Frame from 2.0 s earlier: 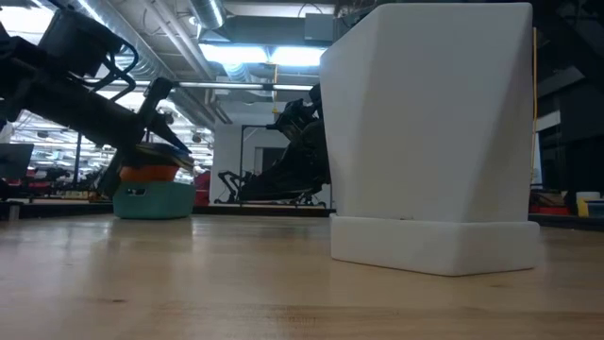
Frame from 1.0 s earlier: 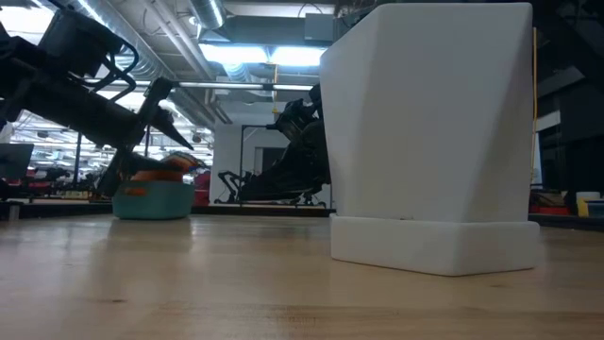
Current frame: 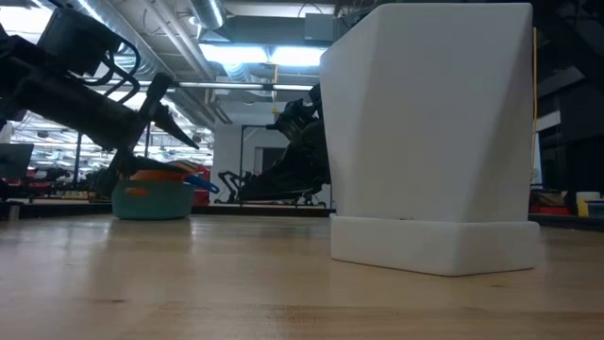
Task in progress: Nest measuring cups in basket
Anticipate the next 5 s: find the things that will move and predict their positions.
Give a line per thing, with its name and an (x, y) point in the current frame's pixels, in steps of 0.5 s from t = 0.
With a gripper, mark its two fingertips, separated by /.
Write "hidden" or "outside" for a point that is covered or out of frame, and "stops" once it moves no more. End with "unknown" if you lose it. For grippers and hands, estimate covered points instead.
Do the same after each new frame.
robot's left gripper: (188, 169)/(199, 148) (183, 172)/(195, 148) (208, 83)/(207, 57) (249, 60)/(253, 40) (212, 110)/(223, 104) (181, 146)/(192, 147) (182, 174)/(191, 175) (190, 180)/(199, 179) (201, 179)/(210, 172) (209, 161)/(217, 154) (209, 166)/(216, 167)
robot's right gripper: (242, 197)/(239, 201) (242, 196)/(239, 202) (239, 145)/(236, 152) (243, 137)/(240, 146) (247, 130)/(241, 141) stops

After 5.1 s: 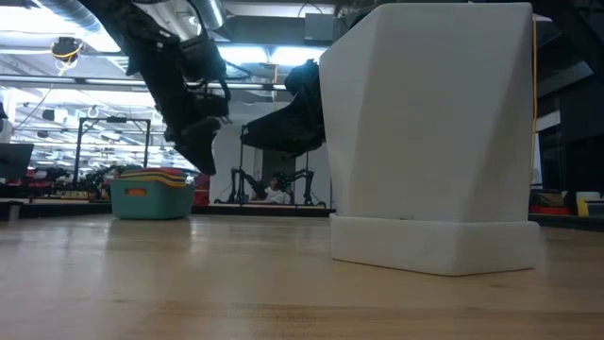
robot's left gripper: (208, 172)/(214, 173) (193, 182)/(196, 183) (200, 161)/(204, 160) (153, 150)/(155, 144) (118, 157)/(125, 152) (124, 172)/(132, 174) (144, 177)/(155, 179) (138, 170)/(149, 170) (178, 107)/(182, 94) (217, 12)/outside (167, 16)/(157, 2)
robot's right gripper: (248, 134)/(242, 144) (248, 134)/(242, 145) (248, 136)/(242, 146) (241, 149)/(243, 155) (209, 148)/(216, 152) (196, 171)/(206, 173) (180, 176)/(190, 178) (186, 167)/(196, 171) (214, 82)/(219, 91) (284, 4)/(284, 18) outside

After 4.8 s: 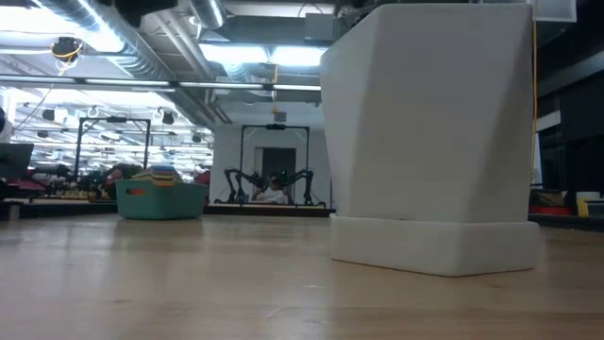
robot's left gripper: (180, 1)/outside (155, 38)/(144, 26) (155, 62)/(140, 51) (161, 70)/(147, 60) (161, 71)/(147, 61) (161, 71)/(147, 61) (161, 72)/(147, 62) (161, 72)/(147, 62) (161, 72)/(148, 63) (161, 89)/(148, 81) (161, 90)/(148, 82)
robot's right gripper: outside outside outside outside outside outside/(482, 11) (504, 15)/(485, 33) (474, 69)/(464, 82) (470, 102)/(461, 113) stops

